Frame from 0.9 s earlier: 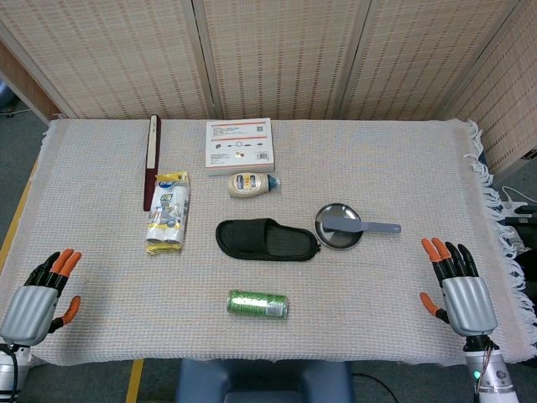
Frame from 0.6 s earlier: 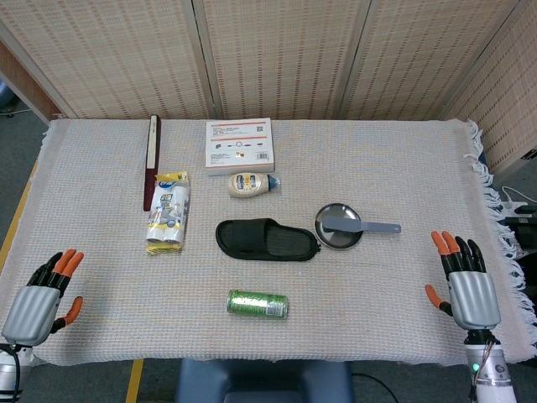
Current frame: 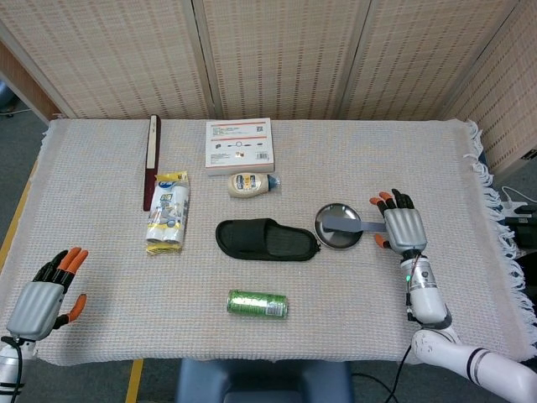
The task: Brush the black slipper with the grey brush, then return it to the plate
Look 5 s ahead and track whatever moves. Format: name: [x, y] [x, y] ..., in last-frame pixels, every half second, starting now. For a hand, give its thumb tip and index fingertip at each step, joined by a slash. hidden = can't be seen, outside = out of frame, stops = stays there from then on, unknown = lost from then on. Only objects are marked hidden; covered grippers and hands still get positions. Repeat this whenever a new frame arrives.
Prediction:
grey brush: [358, 226] [358, 226] [358, 226] [358, 228] [357, 231] [355, 228] [334, 232] [313, 235] [302, 239] [300, 239] [309, 239]
right robot hand: [376, 235]/[372, 200] [352, 236]/[347, 205] [345, 238]/[342, 215] [342, 238]/[340, 220] [339, 236]/[340, 217] [336, 233]/[338, 215] [315, 238]/[314, 220] [297, 245]/[292, 229] [283, 249]/[278, 233] [281, 249]/[276, 233] [293, 249]/[287, 233]

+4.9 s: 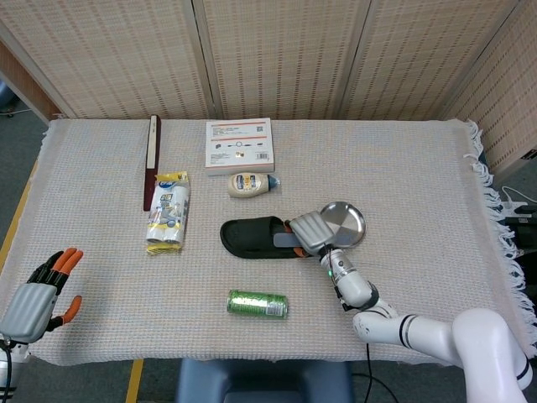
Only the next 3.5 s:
grey brush: [310, 239] [303, 240] [311, 239] [305, 238] [328, 230] [360, 222] [363, 232] [362, 230]
right robot hand: [294, 249]/[289, 233] [285, 249]/[279, 233] [295, 249]/[289, 233] [287, 249]/[281, 233] [309, 239]/[305, 222] [340, 228]/[338, 212] [344, 238]/[342, 221] [346, 235]/[336, 193]

